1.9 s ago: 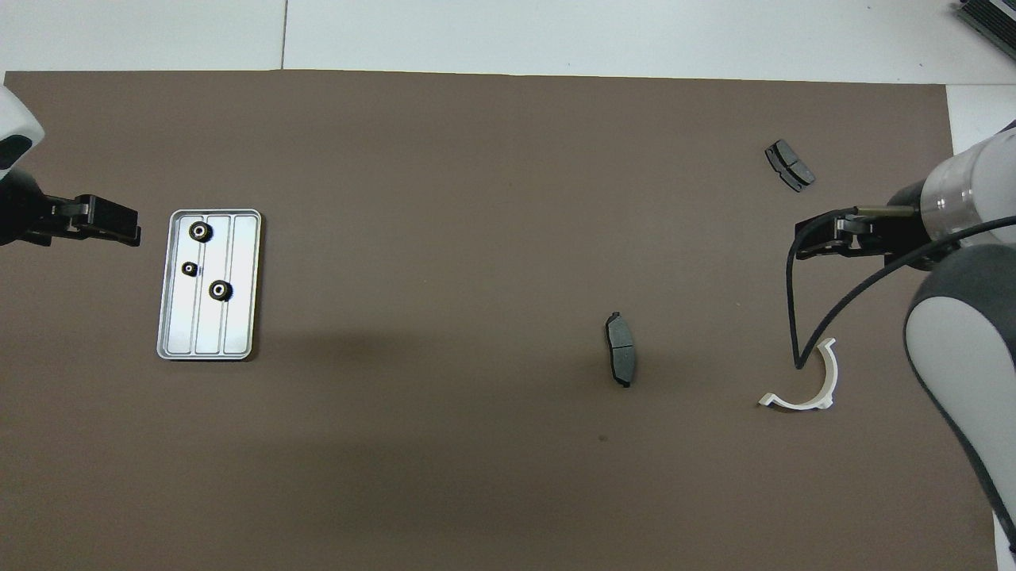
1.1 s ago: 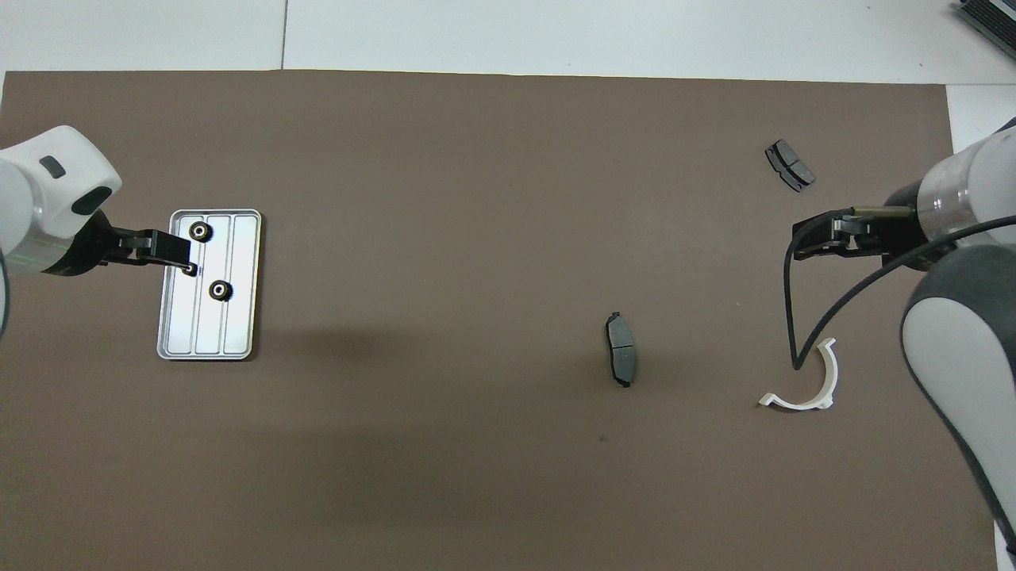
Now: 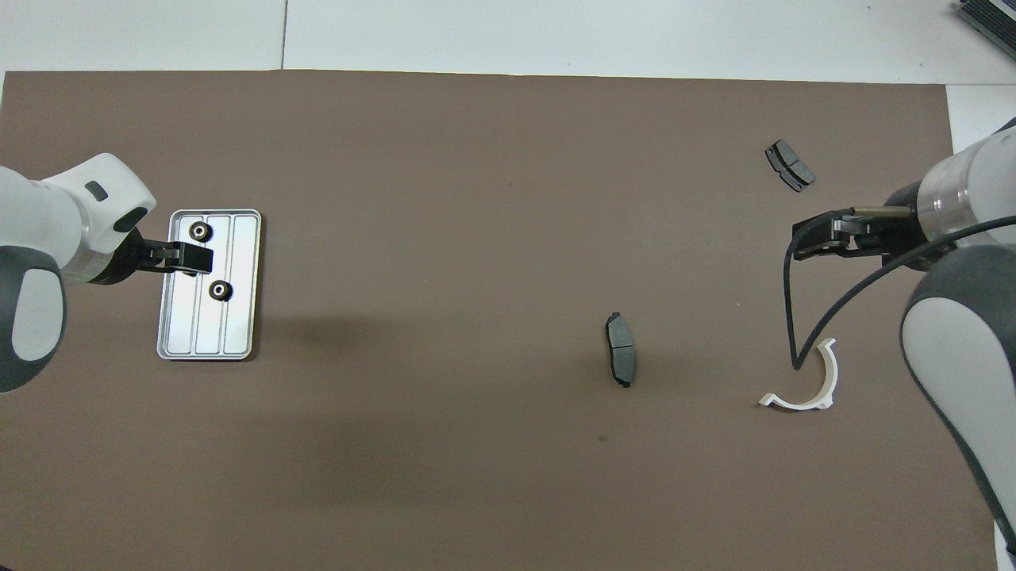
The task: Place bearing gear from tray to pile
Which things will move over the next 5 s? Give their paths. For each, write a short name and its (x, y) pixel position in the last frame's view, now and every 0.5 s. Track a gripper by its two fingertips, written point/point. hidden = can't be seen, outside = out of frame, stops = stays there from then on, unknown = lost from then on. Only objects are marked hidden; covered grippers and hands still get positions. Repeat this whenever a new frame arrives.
black bearing gear: (221, 290) (221, 290) (221, 290) (221, 290) (221, 290) (227, 284) (289, 249) hidden (456, 305) stops
robot's left gripper: (202, 262)/(132, 261) (208, 265)/(142, 266) (218, 270)/(177, 274) (232, 270)/(196, 274) (233, 280)/(205, 283) (227, 271)/(207, 273) (317, 240)/(296, 245) (452, 281)/(432, 285) (471, 271)/(422, 282) (324, 204)/(270, 224) (224, 230)/(168, 233)
robot's right gripper: (884, 256)/(801, 250) (884, 256)/(801, 250) (882, 256)/(799, 250) (881, 257)/(798, 251) (881, 257)/(799, 251) (880, 257)/(797, 251) (880, 257)/(797, 251) (868, 251)/(786, 246) (769, 242)/(694, 236) (645, 245)/(579, 233) (574, 262)/(514, 253)

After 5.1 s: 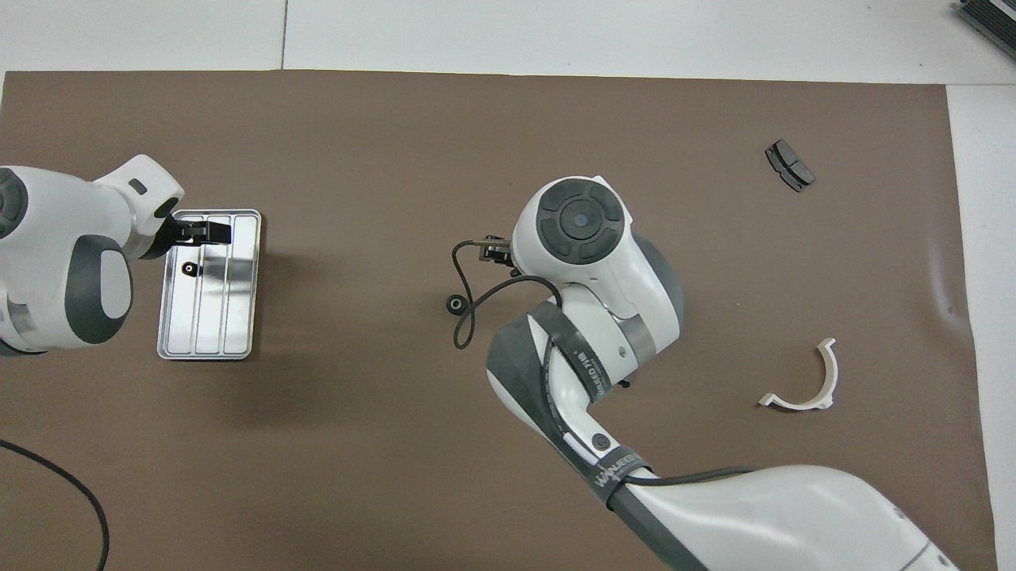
black bearing gear: (456, 305) (456, 305) hidden hidden hidden hidden hidden hidden hidden hidden (787, 279)
small black bearing gear: (189, 268) (189, 268) (189, 268) (189, 258) (280, 241) (379, 243) (431, 258) hidden (449, 266) stops
robot's left gripper: (221, 236)/(165, 237) (214, 268)/(174, 264) (210, 270)/(186, 268) (204, 260)/(189, 258) (284, 235)/(269, 238) (378, 241)/(364, 245) (432, 257)/(418, 262) (471, 267)/(430, 280) (383, 215)/(335, 236) (231, 214)/(179, 225) (208, 224)/(165, 230)
robot's right gripper: (564, 265)/(505, 257) (507, 279)/(451, 270) (482, 291)/(437, 285) (479, 300)/(440, 296) (473, 301)/(448, 299) (477, 292)/(457, 291) (582, 268)/(562, 267) (665, 274)/(645, 275) (745, 282)/(725, 284) (797, 282)/(777, 285) (812, 266)/(778, 271)

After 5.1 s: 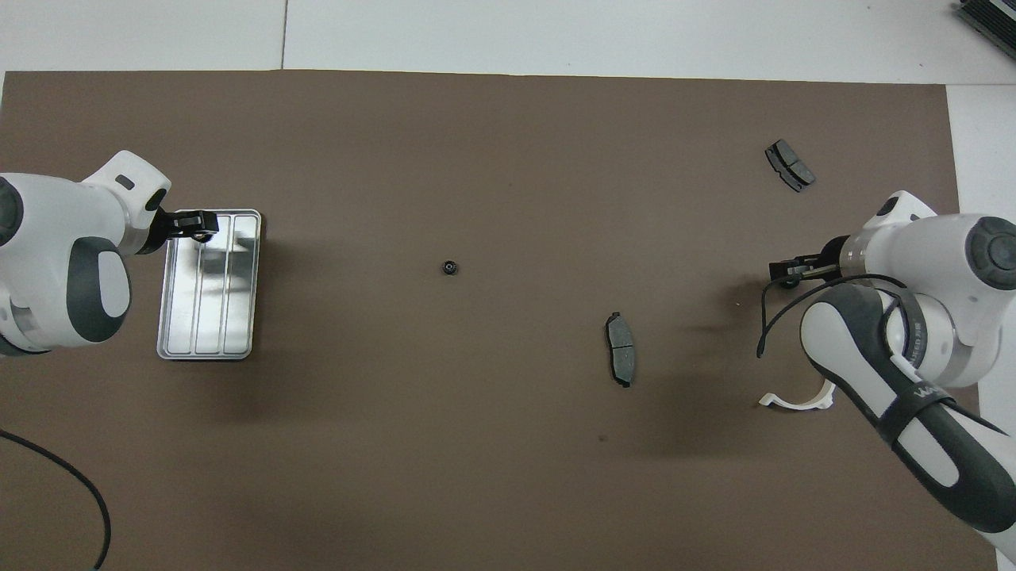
black bearing gear: (200, 232) (200, 232) (199, 229) (200, 219) (248, 204) (308, 214) (311, 210) (285, 194) (275, 187) (379, 218) (467, 256)
robot's left gripper: (209, 223)/(167, 230) (216, 234)/(180, 239) (208, 234)/(190, 237) (204, 214)/(185, 216) (257, 203)/(238, 207) (317, 214)/(299, 219) (316, 208)/(298, 214) (279, 185)/(261, 192) (281, 185)/(263, 192) (404, 214)/(387, 220) (473, 262)/(454, 265)
robot's right gripper: (813, 262)/(775, 268) (724, 237)/(666, 240) (632, 237)/(573, 235) (541, 243)/(490, 237) (501, 246)/(456, 240) (477, 253)/(439, 249) (467, 269)/(433, 265) (465, 270)/(439, 268) (476, 252)/(462, 251) (569, 237)/(555, 236) (673, 265)/(659, 265)

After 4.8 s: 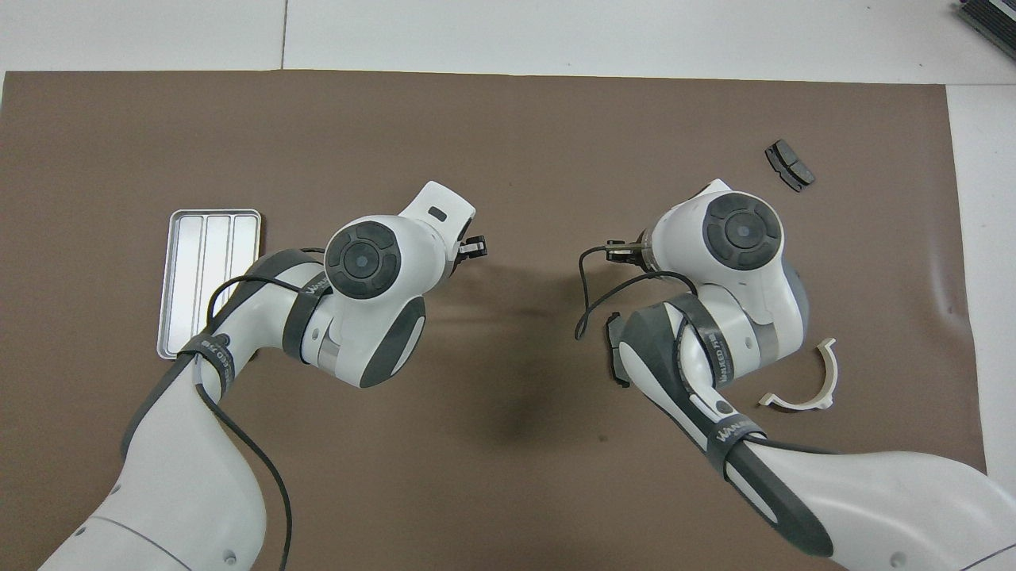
black bearing gear: (467, 252) (468, 264) (470, 276) (470, 276) (470, 276) (470, 276) (470, 276) hidden hidden hidden hidden
robot's left gripper: (462, 249)/(443, 253) (483, 274)/(461, 277) (455, 218)/(397, 233) (260, 170)/(186, 189) (112, 207)/(26, 217) (157, 239)/(77, 243) (169, 252)/(90, 254) (175, 260)/(96, 262) stops
robot's right gripper: (646, 256)/(632, 256) (711, 283)/(697, 283) (735, 290)/(707, 290) (721, 263)/(665, 261) (640, 243)/(581, 235) (547, 250)/(489, 237) (511, 250)/(457, 237) (493, 264)/(447, 256) (486, 271)/(463, 269) (512, 248)/(492, 246) (635, 223)/(614, 220)

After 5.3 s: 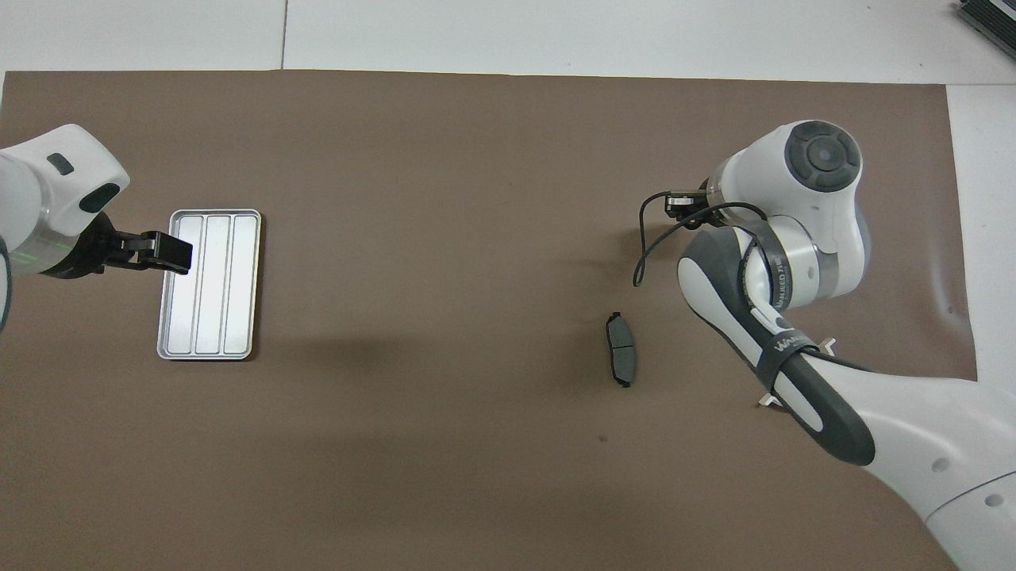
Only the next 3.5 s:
robot's right gripper: (703, 216)/(682, 214) (741, 223)/(720, 222) (772, 206)/(717, 203) (812, 188)/(747, 186) (858, 199)/(778, 195) (873, 234)/(789, 229) (883, 231)/(799, 226) (895, 236)/(809, 230)

